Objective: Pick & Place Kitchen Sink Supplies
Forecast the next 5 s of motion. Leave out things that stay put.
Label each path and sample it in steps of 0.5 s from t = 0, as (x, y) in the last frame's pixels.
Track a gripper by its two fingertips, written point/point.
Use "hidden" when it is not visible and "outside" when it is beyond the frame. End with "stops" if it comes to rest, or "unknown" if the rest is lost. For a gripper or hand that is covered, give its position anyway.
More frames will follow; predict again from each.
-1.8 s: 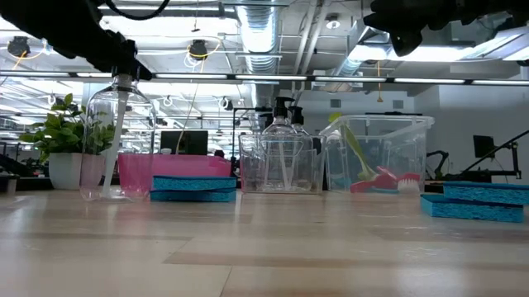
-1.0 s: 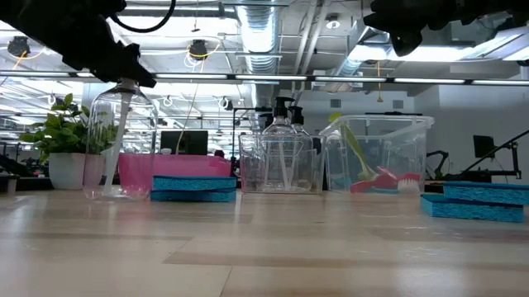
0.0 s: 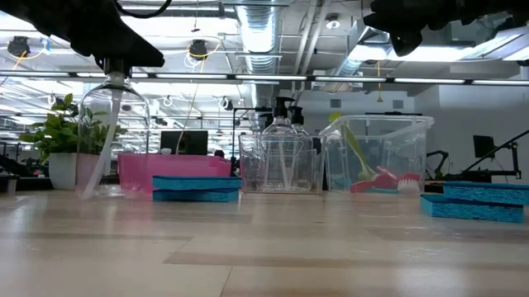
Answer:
clear soap bottle with black pump: (113, 127) (114, 127) (116, 127) (117, 127) (117, 127) (116, 127) (122, 120) (136, 108) (172, 79) (208, 50) (239, 75)
robot's left gripper: (162, 62)/(161, 58) (164, 56)/(163, 52) (165, 52)/(158, 38) (168, 65)/(155, 51) (168, 86)/(158, 79) (167, 89)/(160, 83) (167, 86)/(163, 82) (181, 59)/(180, 54) (203, 14)/(204, 8) (222, 16)/(226, 13) (252, 45)/(256, 43)
robot's right gripper: (373, 7)/(367, 19) (373, 8)/(367, 19) (373, 7)/(367, 19) (373, 7)/(367, 19) (373, 8)/(367, 19) (373, 8)/(367, 19) (369, 20)/(363, 30) (364, 22)/(359, 32) stops

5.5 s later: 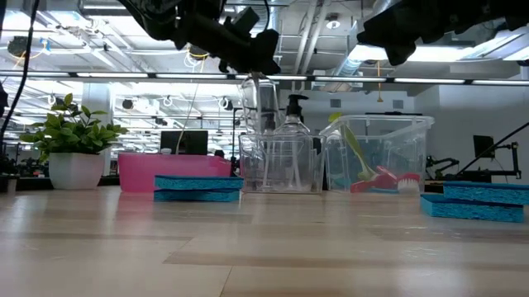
clear soap bottle with black pump: (260, 105) (262, 119) (264, 134) (266, 148) stops
blue sponge: (197, 195) (197, 195) (197, 195) (197, 195) (197, 195) (197, 195) (197, 195) (200, 194) (205, 194) stops
robot's left gripper: (273, 69)/(277, 68) (277, 71)/(283, 70) (277, 71)/(282, 69) (281, 72)/(285, 70) (271, 26)/(269, 26) (232, 53)/(231, 59) (200, 128)/(193, 142) (191, 166)/(179, 187) (183, 180)/(175, 200) (181, 176)/(174, 195) (173, 190)/(172, 195)
robot's right gripper: (366, 27)/(360, 37) (366, 28)/(360, 37) (366, 28)/(360, 37) (367, 32)/(361, 41) (368, 36)/(362, 44) stops

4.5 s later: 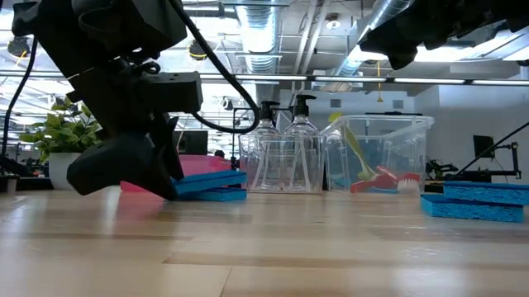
blue sponge: (204, 182) (204, 177) (207, 178) (217, 122) (227, 66) (197, 81) (185, 116) (188, 172) (188, 185) stops
blue sponge: (205, 194) (209, 194) (212, 194) (219, 194) (226, 194) stops
robot's left gripper: (181, 176)/(174, 195) (173, 190)/(172, 195) (172, 191)/(172, 191) (196, 152)/(196, 152) (202, 81)/(202, 81) (178, 75)/(178, 75) (172, 123)/(172, 123) (182, 131)/(184, 132) (191, 136)/(196, 137) (226, 128)/(224, 130) (232, 182)/(229, 189)

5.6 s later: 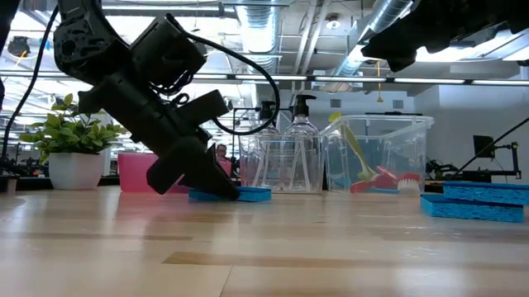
blue sponge: (230, 194) (218, 124) (205, 78) (189, 123) (184, 139) (187, 175) stops
blue sponge: (489, 193) (489, 193) (489, 193) (489, 193) (489, 193) (489, 193) (489, 193) (489, 193) (488, 195) (467, 194) (422, 130)
blue sponge: (471, 208) (471, 208) (471, 208) (471, 208) (471, 208) (471, 208) (471, 208) (471, 208) (465, 207) (444, 205) (421, 204)
robot's left gripper: (230, 200)/(230, 200) (249, 81)/(250, 81) (212, 70)/(212, 70) (198, 115)/(199, 115) (192, 128)/(195, 129) (198, 131)/(207, 129) (217, 118)/(219, 114) (217, 75)/(215, 67) stops
robot's right gripper: (371, 44)/(364, 51) (372, 44)/(364, 51) (371, 44)/(364, 51) (372, 44)/(364, 51) (372, 45)/(364, 52) (380, 52)/(371, 58) (465, 109)/(449, 114) (488, 148)/(468, 149) (525, 194)/(498, 188) (481, 242)/(463, 229) (460, 176)/(460, 176)

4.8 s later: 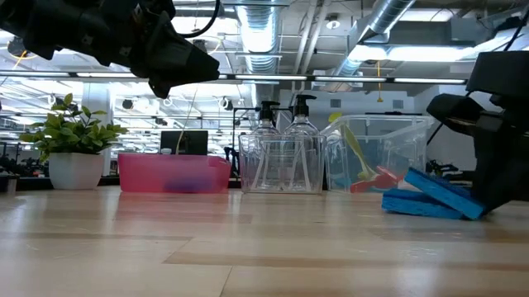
blue sponge: (446, 193) (385, 35) hidden hidden hidden (226, 26) (213, 58) (199, 89) (186, 118) (172, 141) (158, 165)
blue sponge: (427, 204) (412, 204) stops
robot's left gripper: (217, 74)/(216, 66) (217, 73)/(216, 65) (210, 8)/(200, 1) (217, 8)/(199, 5) outside outside (194, 43)/(195, 43) (185, 81)/(188, 83) (189, 110)/(192, 110) (192, 122)/(198, 123) (201, 118)/(207, 118)
robot's right gripper: (470, 220)/(468, 219) (421, 49)/(421, 49) outside outside outside outside (294, 11)/(283, 21) (342, 58)/(324, 68) (371, 95)/(350, 104) (405, 125)/(377, 130) (436, 212)/(402, 198)

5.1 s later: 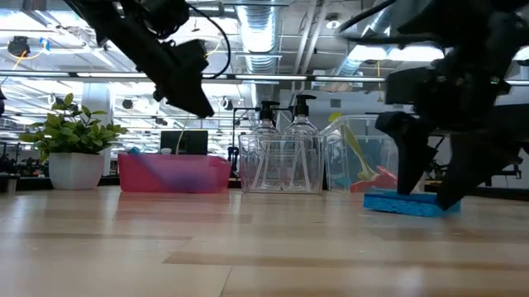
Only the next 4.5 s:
blue sponge: (412, 202) (408, 203) (404, 204) (404, 204) (389, 195) (364, 161) hidden hidden (283, 3) (282, 10)
robot's left gripper: (205, 116)/(210, 115) (225, 84)/(229, 78) (226, 75)/(228, 67) (243, 90)/(246, 85) (245, 88)/(249, 83) (246, 87)/(249, 81) (256, 13)/(245, 1) outside outside (277, 3)/(276, 2)
robot's right gripper: (438, 233)/(404, 215) (425, 222)/(423, 222) (421, 199)/(417, 198) (452, 206)/(414, 198) (427, 244)/(411, 237) (368, 130)/(368, 130) outside outside outside outside

